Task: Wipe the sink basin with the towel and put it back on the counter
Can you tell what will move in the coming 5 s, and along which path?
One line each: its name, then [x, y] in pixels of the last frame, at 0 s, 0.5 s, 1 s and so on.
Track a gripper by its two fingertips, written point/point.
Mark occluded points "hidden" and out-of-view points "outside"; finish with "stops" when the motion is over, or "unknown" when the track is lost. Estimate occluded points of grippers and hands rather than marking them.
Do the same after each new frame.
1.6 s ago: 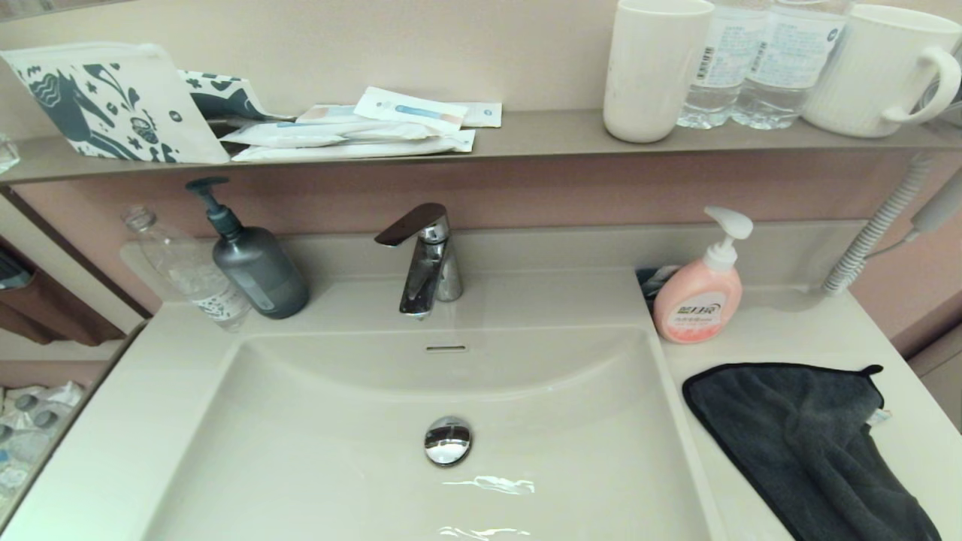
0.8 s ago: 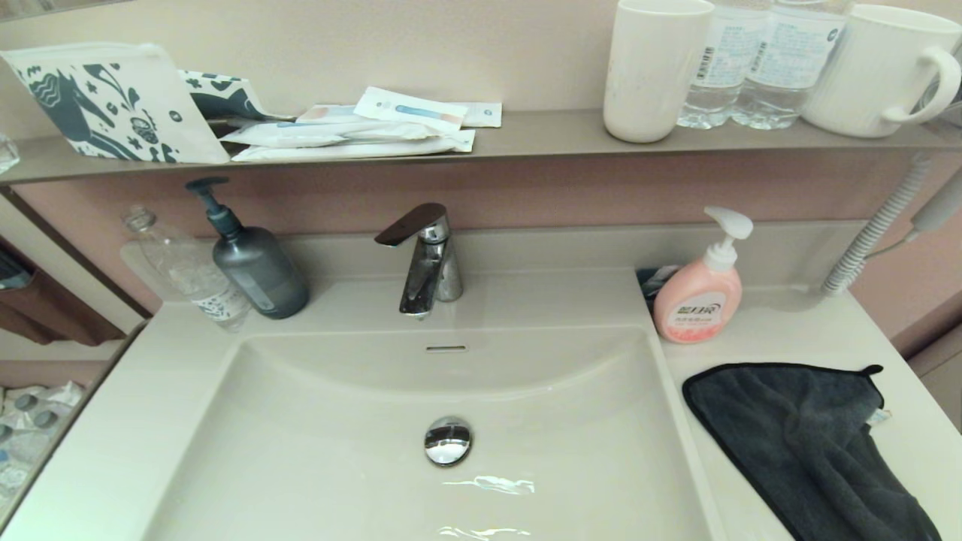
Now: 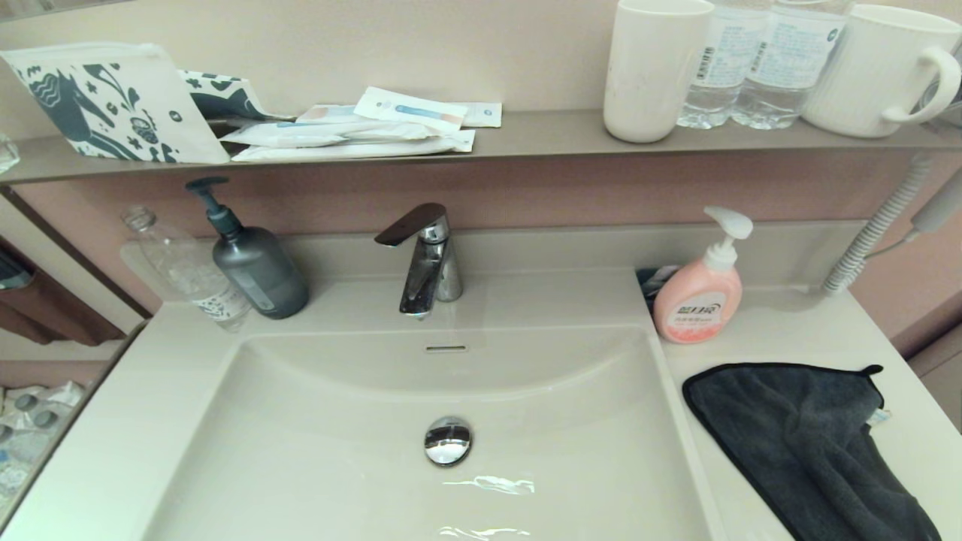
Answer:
robot's left gripper: outside outside [114, 418]/[115, 418] [245, 328]/[246, 329] [361, 302]/[363, 302] [397, 291]/[399, 291] [394, 266]/[396, 266] [387, 236]/[389, 236] [381, 220]/[382, 220] [367, 214]/[369, 214] [382, 194]/[383, 194]

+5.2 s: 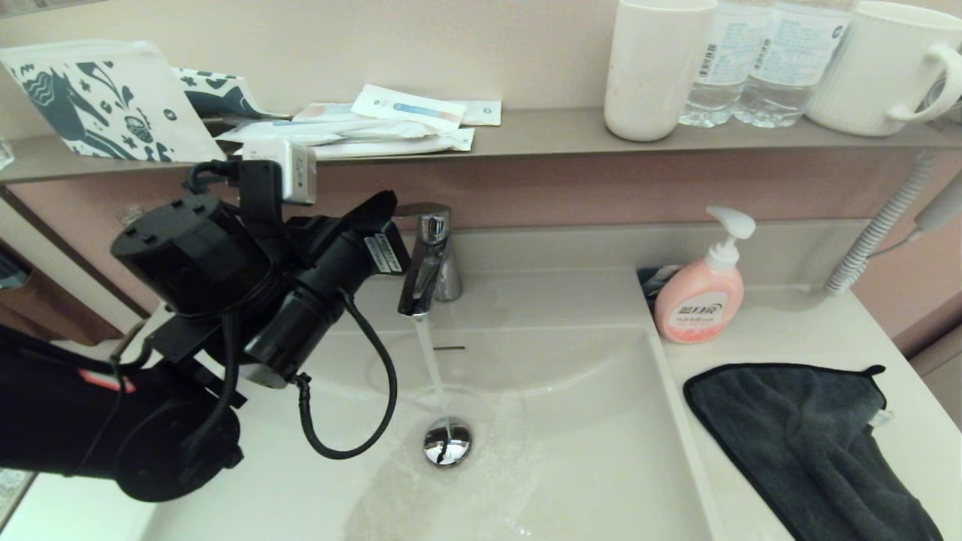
robot's left gripper: [391, 196]/[392, 197] [399, 220]/[401, 220] [376, 233]/[378, 234] [292, 291]/[294, 291] [69, 335]/[72, 335] outside outside outside outside stops

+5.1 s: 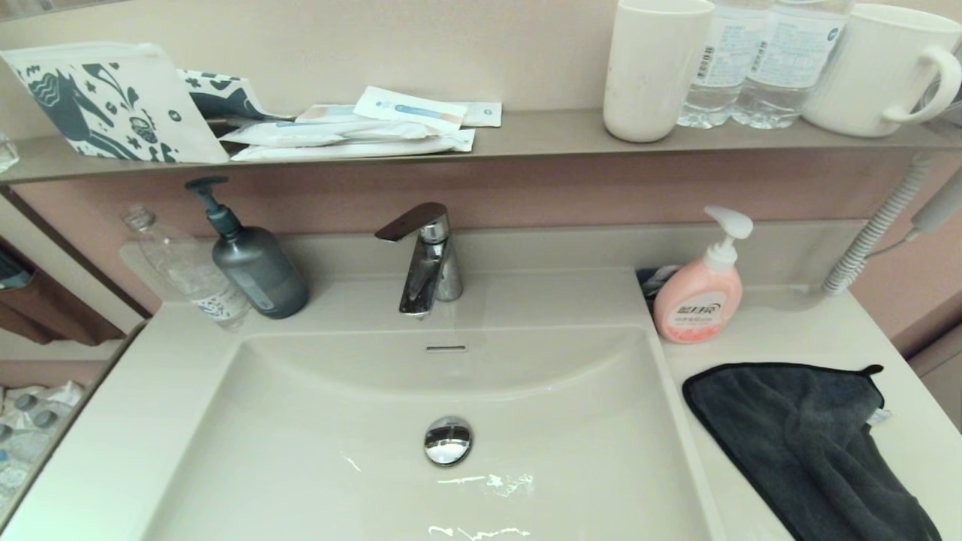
dark gray towel: [812, 451] [812, 451] [812, 451] [812, 451] [812, 451] [812, 451] [812, 451] [811, 451] [805, 447] [785, 429] [775, 425]
robot's right gripper: outside outside [891, 477]/[895, 477] [827, 457]/[888, 453] [790, 449]/[870, 444] [769, 446]/[852, 438] [752, 438]/[831, 431] [789, 441]/[793, 441] [800, 426]/[803, 425] [793, 374]/[797, 374] [809, 367]/[813, 367]

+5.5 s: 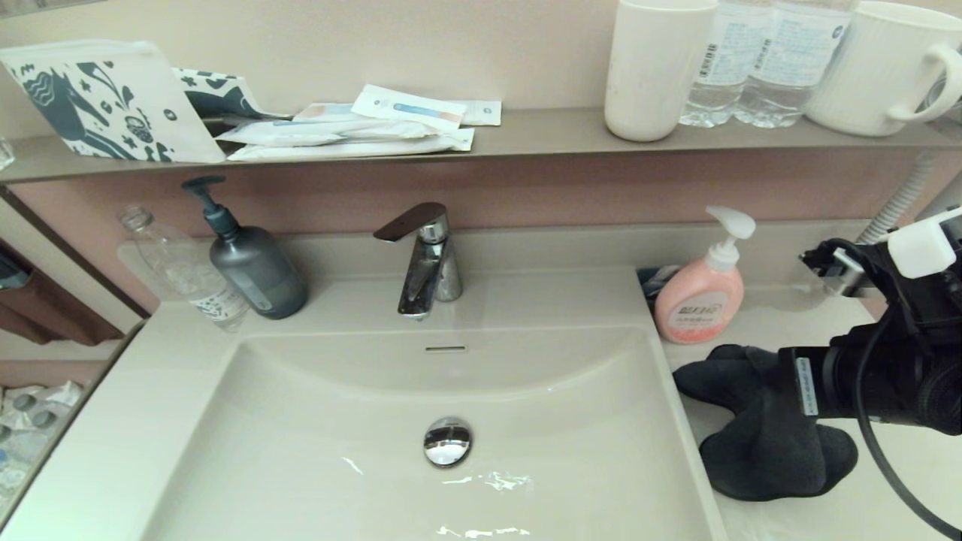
dark gray towel: [764, 421] [706, 383] [609, 325] [576, 312] [566, 368] [594, 397] [589, 423] [577, 424] [539, 427] [487, 434] [455, 431]
robot's right gripper: [757, 366]/[760, 366] [681, 318]/[685, 318] [599, 253]/[603, 253] [557, 247]/[561, 247] [549, 311]/[552, 311] [572, 355]/[575, 354] [578, 374]/[581, 373] [595, 376]/[598, 375] [556, 380]/[558, 380] [502, 385]/[505, 385] [441, 398]/[444, 397]

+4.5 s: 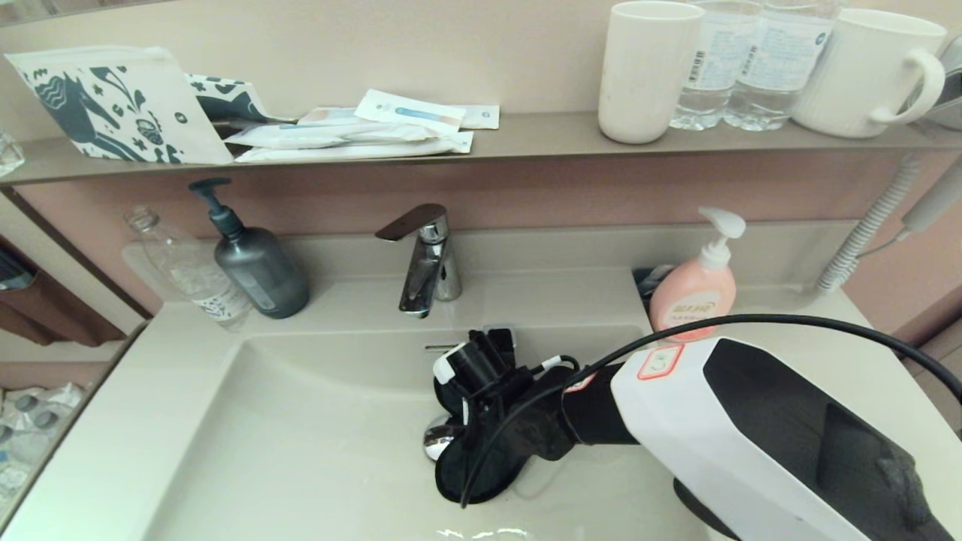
dark gray towel: [484, 434] [454, 432] [436, 448] [434, 466] [458, 494] [523, 495] [583, 486] [597, 448] [599, 418] [602, 457] [551, 501]
robot's right gripper: [498, 385]/[500, 385] [438, 398]/[440, 397] [387, 428]/[390, 427] [389, 455]/[392, 454] [429, 491]/[431, 489] [507, 495]/[510, 494] [584, 482]/[586, 481] [606, 422]/[609, 421] [612, 383]/[615, 383] [611, 437]/[614, 436] [560, 484]/[563, 484]

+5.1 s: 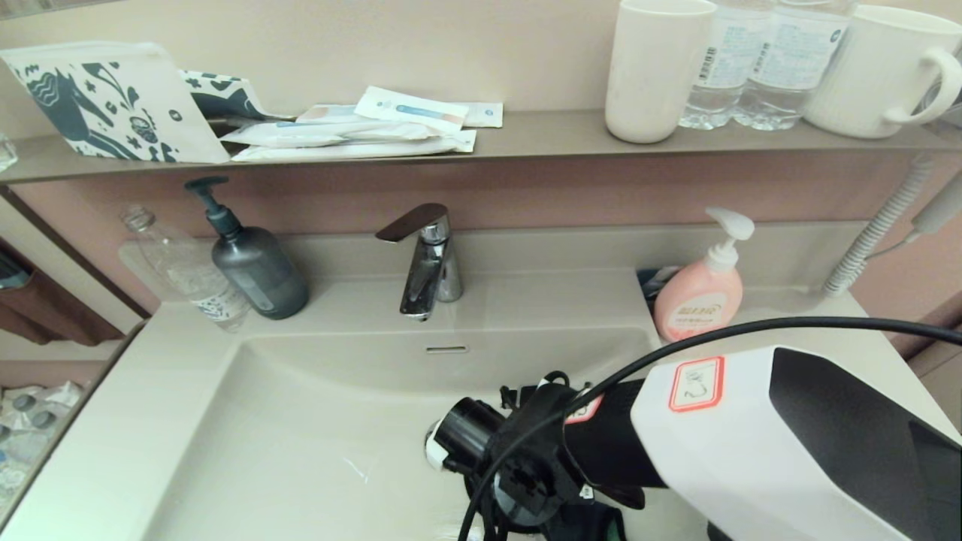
dark gray towel: [544, 506] [513, 517] [484, 513] [445, 530] [421, 533] [410, 524] [426, 513] [486, 500] [532, 491] [490, 509] [409, 531]
robot's right gripper: [551, 489]/[553, 489] [524, 492]/[527, 492] [501, 485]/[504, 485] [456, 517]/[459, 517] [405, 508]/[408, 508] [393, 509]/[396, 509] [459, 487]/[461, 487] [531, 468]/[533, 468] [561, 460]/[564, 460] [496, 496]/[499, 496] [418, 493]/[421, 492]

